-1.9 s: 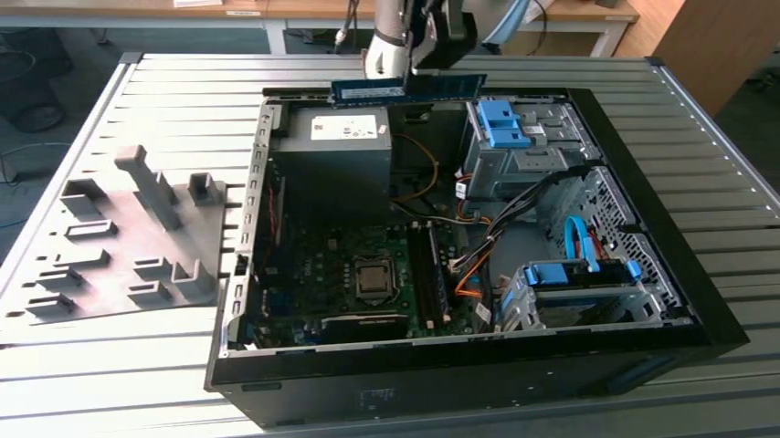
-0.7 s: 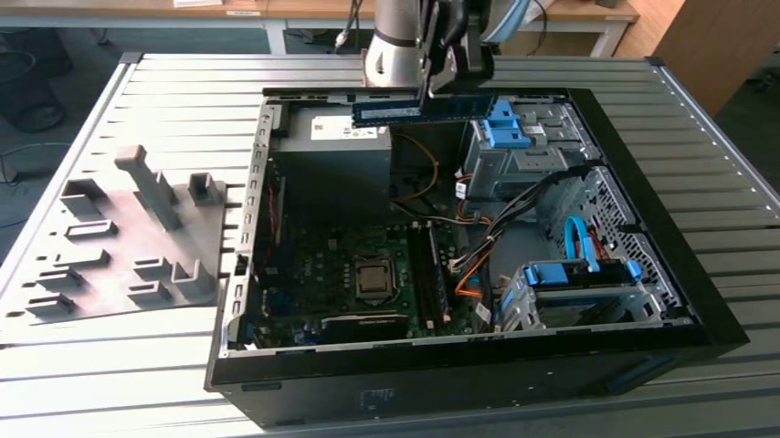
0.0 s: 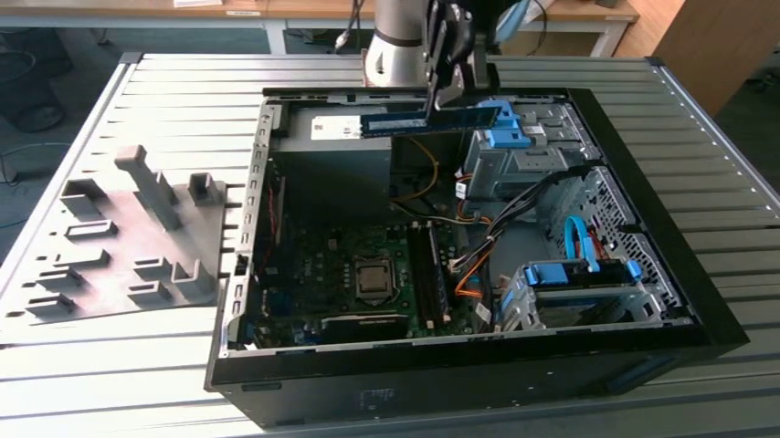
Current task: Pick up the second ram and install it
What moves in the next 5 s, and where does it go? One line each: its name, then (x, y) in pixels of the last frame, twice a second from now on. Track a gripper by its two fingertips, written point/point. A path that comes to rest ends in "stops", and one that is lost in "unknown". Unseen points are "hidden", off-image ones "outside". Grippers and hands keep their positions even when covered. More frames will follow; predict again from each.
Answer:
blue RAM stick: (430, 122) (435, 129) (438, 138) (438, 147) (438, 155) (438, 162) (438, 173) (436, 189) (431, 202) (425, 213) (418, 220)
gripper: (434, 117)/(435, 120) (441, 125)/(442, 128) (443, 133)/(444, 136) (443, 144)/(444, 147) (444, 152)/(444, 155) (444, 159)/(444, 162) (444, 169)/(444, 172) (443, 184)/(443, 188) (440, 200)/(440, 203) (433, 208)/(433, 211) (426, 217)/(427, 221)

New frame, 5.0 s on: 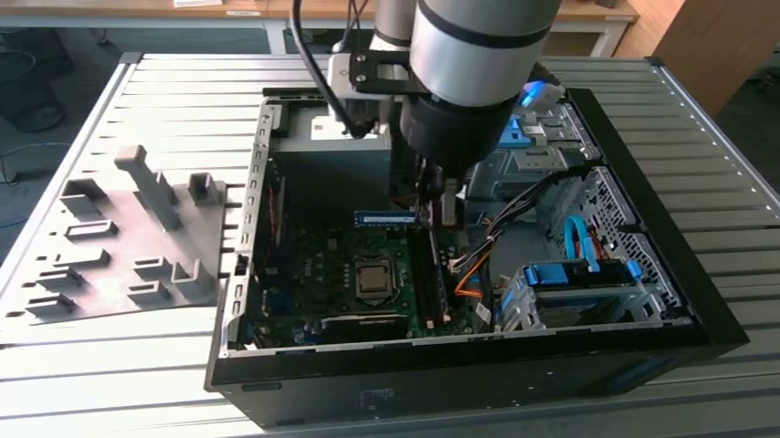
blue RAM stick: (418, 220) (417, 226) (416, 232) stops
gripper: (426, 217)/(427, 221) (424, 226)/(425, 229) (424, 233)/(424, 236) stops

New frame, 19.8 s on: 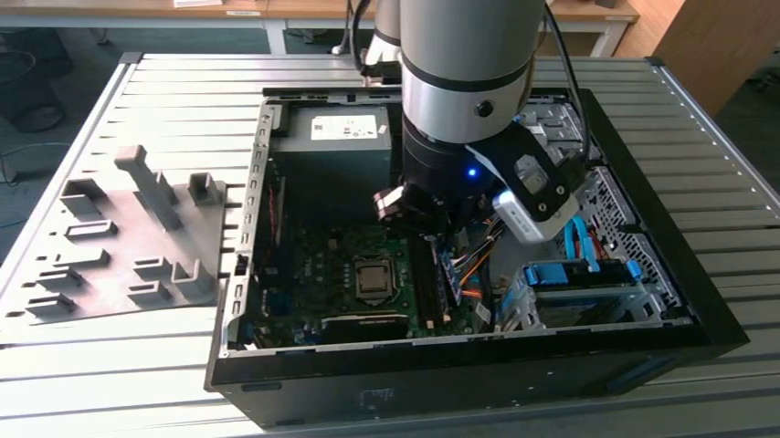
blue RAM stick: (436, 241) (436, 241) (437, 241) (436, 243) (429, 246) (426, 248) (424, 248) stops
gripper: (447, 245)/(444, 246) (447, 245)/(444, 246) (448, 246)/(445, 246) (445, 247)/(442, 247) (433, 248)/(429, 249) stops

